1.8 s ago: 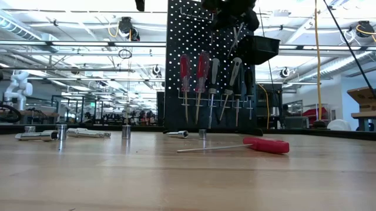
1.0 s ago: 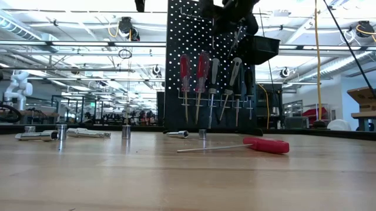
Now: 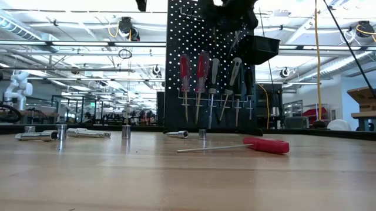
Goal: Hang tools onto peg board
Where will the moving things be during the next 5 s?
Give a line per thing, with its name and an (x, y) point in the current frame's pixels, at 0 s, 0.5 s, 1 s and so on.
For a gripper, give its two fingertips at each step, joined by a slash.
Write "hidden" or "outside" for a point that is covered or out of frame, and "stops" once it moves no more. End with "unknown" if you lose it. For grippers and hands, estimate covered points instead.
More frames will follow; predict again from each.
robot's left gripper: outside outside outside (173, 50)/(169, 43) (206, 59)/(203, 49) (231, 101)/(236, 98) (235, 158)/(245, 162) (247, 163)/(247, 163) outside outside outside
robot's right gripper: (205, 31)/(217, 34) outside/(222, 4) (219, 4)/(231, 27) (235, 23)/(252, 45) (307, 29)/(321, 49) outside outside outside outside outside outside

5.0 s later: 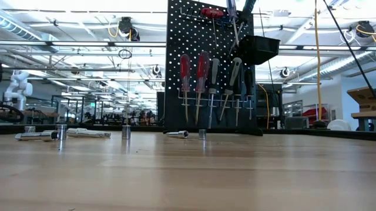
large red T-handle hex key: hidden hidden hidden hidden hidden hidden (214, 6) (211, 12) (211, 14) (211, 17) (211, 19)
robot's right gripper: outside outside outside outside outside outside (211, 15)/(211, 15) (210, 28)/(210, 28) (211, 32)/(211, 32) (214, 35)/(214, 35) (212, 37)/(212, 37)

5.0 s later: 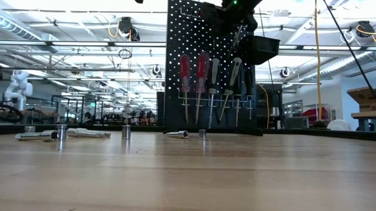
robot's left gripper: outside outside outside outside outside outside outside outside (148, 20)/(146, 11) (124, 48)/(119, 41) (91, 95)/(89, 89)
robot's right gripper: (212, 37)/(212, 37) (211, 28)/(211, 28) (211, 26)/(211, 26) (209, 29)/(209, 29) (205, 35)/(205, 35) (207, 37)/(207, 37) (206, 38)/(211, 39) (206, 25)/(218, 29) (201, 8)/(212, 21) (211, 14)/(222, 30) (210, 14)/(222, 33)

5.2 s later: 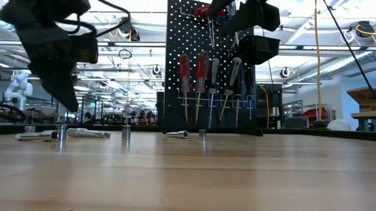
chrome socket extension bar: (37, 136) (37, 136) (37, 136) (38, 136) (41, 136) (20, 136) hidden hidden hidden hidden hidden
robot's left gripper: (76, 111)/(75, 107) (72, 112)/(73, 110) (67, 125)/(67, 121) (65, 138)/(64, 139) (67, 139)/(67, 140) (115, 73)/(115, 69) outside outside outside outside outside
robot's right gripper: (210, 16)/(221, 35) (208, 22)/(219, 38) (208, 23)/(219, 38) (208, 23)/(219, 38) (209, 24)/(220, 39) outside/(213, 3) outside outside outside outside outside

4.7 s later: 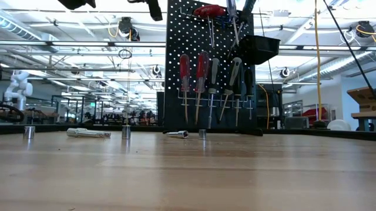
robot's left gripper: outside outside (176, 13)/outside (172, 20)/outside (172, 14)/outside (168, 21)/outside (116, 89)/(117, 78) (124, 114)/(124, 116) (126, 134)/(125, 140) (131, 139)/(132, 142) (141, 119)/(142, 118)
robot's right gripper: outside outside outside (250, 22)/(253, 24) (249, 31)/(256, 34) (246, 29)/(256, 34) (237, 5)/(243, 18) outside outside/(209, 12) outside/(207, 14) outside/(208, 11)

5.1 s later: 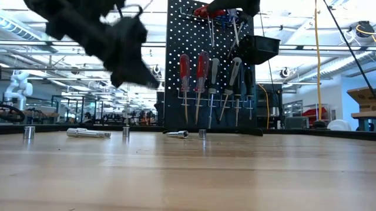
robot's left gripper: (156, 89)/(157, 87) outside outside outside outside outside outside (151, 18)/(153, 3) (149, 26)/(152, 12) (144, 24)/(146, 8) (97, 72)/(100, 63)
robot's right gripper: outside/(208, 9) outside outside outside outside outside outside (256, 2)/(258, 3) (252, 25)/(254, 26) (248, 27)/(260, 31) (239, 0)/(246, 13)

